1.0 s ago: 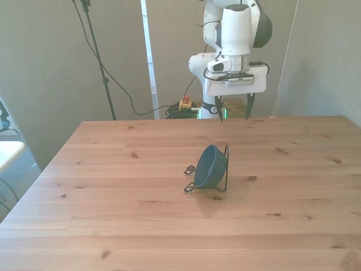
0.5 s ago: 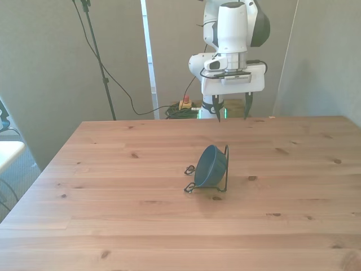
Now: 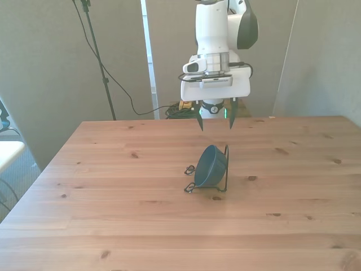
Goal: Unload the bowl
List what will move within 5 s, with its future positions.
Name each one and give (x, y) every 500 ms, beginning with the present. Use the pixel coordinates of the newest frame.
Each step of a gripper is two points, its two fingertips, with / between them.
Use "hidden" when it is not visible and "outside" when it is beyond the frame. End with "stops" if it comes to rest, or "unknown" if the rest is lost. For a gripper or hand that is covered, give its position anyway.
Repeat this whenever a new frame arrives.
blue bowl: (210, 166) (210, 166) (210, 166) (210, 166) (210, 166) (210, 166) (207, 165) (206, 159) (213, 141) (221, 131) (213, 135)
gripper: (204, 128)/(230, 126) (193, 140)/(220, 134) (201, 151)/(226, 141) (203, 160)/(227, 149) (208, 160)/(232, 148) (215, 161)/(233, 151) (219, 157)/(227, 152) (223, 152)/(223, 152) (224, 127)/(224, 127) (237, 117)/(237, 117) (227, 128)/(227, 128)

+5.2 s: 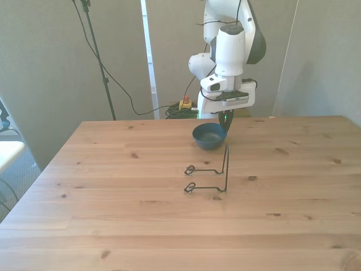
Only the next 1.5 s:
gripper: (225, 130)/(225, 130) (220, 133)/(226, 132) (214, 128)/(229, 127) unknown

